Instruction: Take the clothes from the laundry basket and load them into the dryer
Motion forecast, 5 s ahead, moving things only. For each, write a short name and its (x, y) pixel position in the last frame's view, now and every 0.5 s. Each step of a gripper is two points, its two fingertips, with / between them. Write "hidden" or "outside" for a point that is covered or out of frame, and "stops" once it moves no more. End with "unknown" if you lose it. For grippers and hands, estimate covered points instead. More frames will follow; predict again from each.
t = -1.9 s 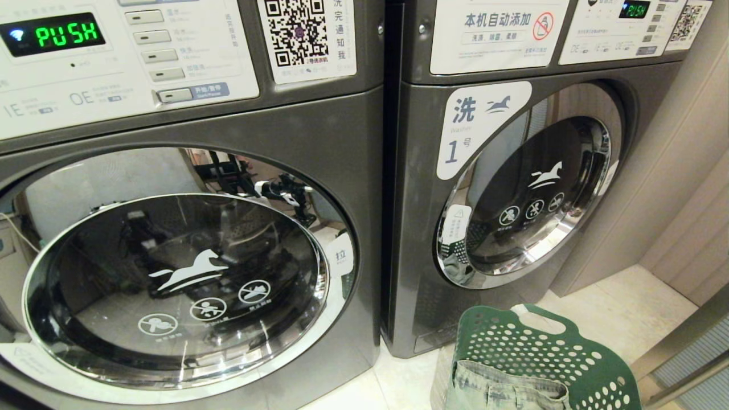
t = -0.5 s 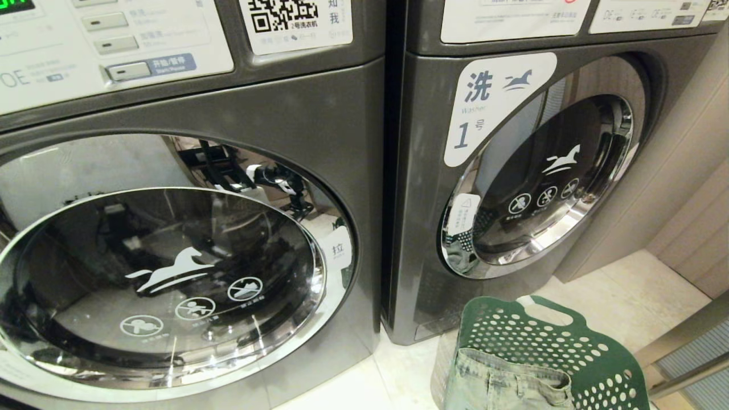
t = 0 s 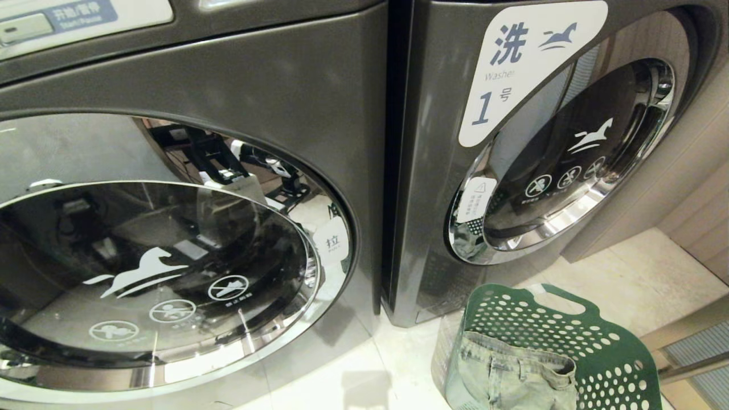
light-wash denim shorts: (513, 379) (521, 370) (529, 362) (537, 355) (544, 348) stops
robot's right gripper: outside outside outside outside outside outside (660, 402)/(662, 402) (595, 380)/(597, 380) (567, 366)/(569, 366) (528, 366)/(551, 358) (521, 371)/(555, 359)

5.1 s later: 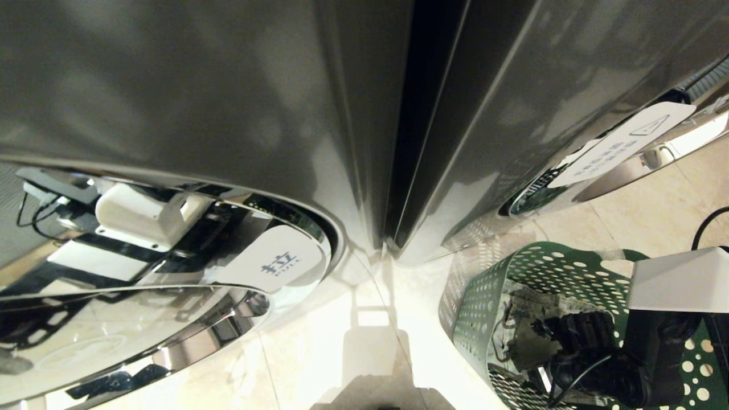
light-wash denim shorts: (548, 345) (548, 345) (549, 345) (550, 344) (552, 344) (551, 347) (577, 342) (610, 313) (632, 297) (641, 302) (647, 307)
robot's right gripper: (526, 374)/(562, 363) (521, 372)/(561, 361) (530, 372)/(570, 364) (537, 372)/(561, 366) (557, 371)/(560, 370) (583, 379)/(587, 378) (634, 374)/(639, 373) (672, 316)/(678, 314) outside outside outside

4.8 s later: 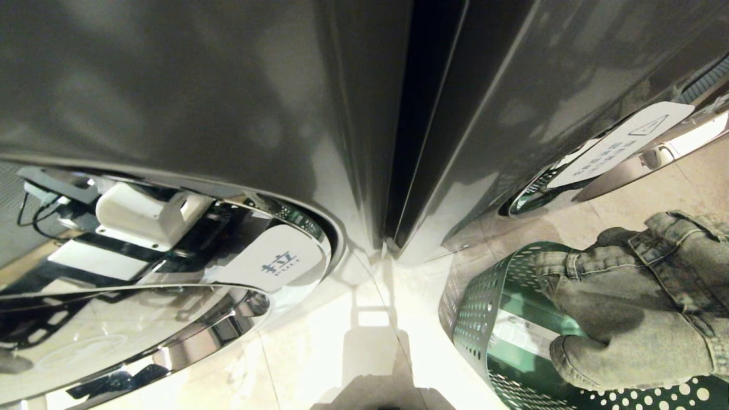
light-wash denim shorts: (647, 304) (646, 312) (646, 315) (647, 318) (650, 315) (643, 307) (642, 317) (643, 331) (642, 337) (644, 342) (646, 342)

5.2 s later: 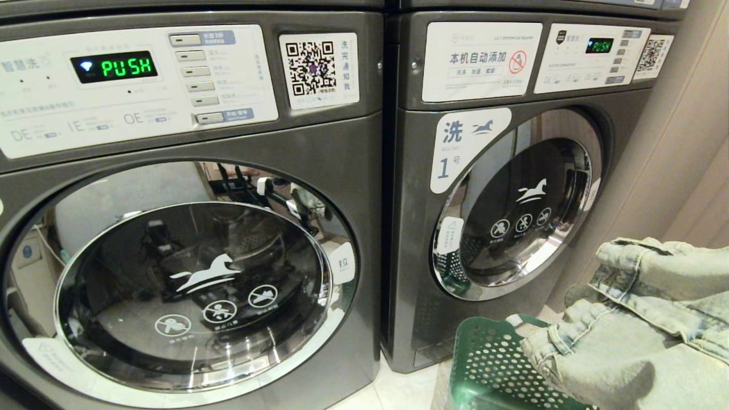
light-wash denim shorts: (647, 341) (649, 343) (650, 345) (650, 346) (643, 348) (653, 353) (654, 356) (653, 360) (651, 365) (651, 373) (652, 379)

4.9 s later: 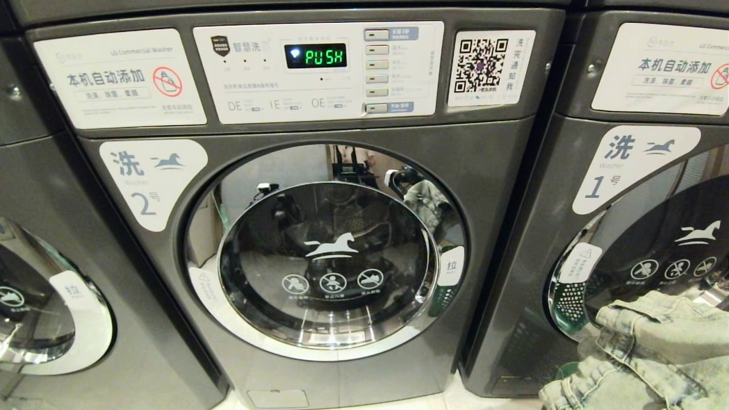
light-wash denim shorts: (652, 379) (652, 376) (652, 372) (652, 369) (652, 367) stops

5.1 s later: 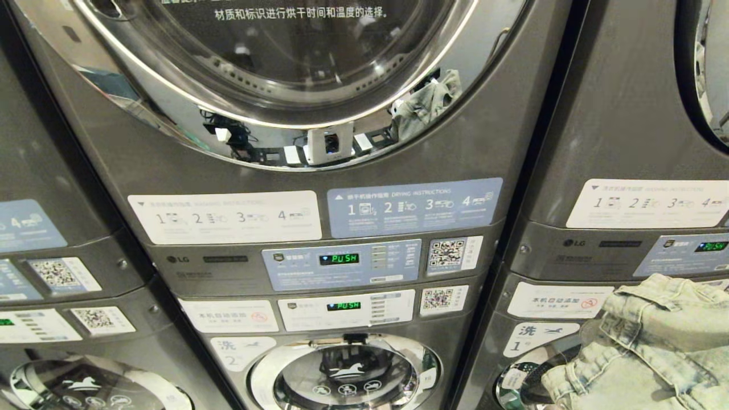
light-wash denim shorts: (652, 361) (652, 361) (653, 359) (653, 359) (653, 360) (653, 359) (655, 359) (655, 356) (658, 346) (660, 325) (651, 312)

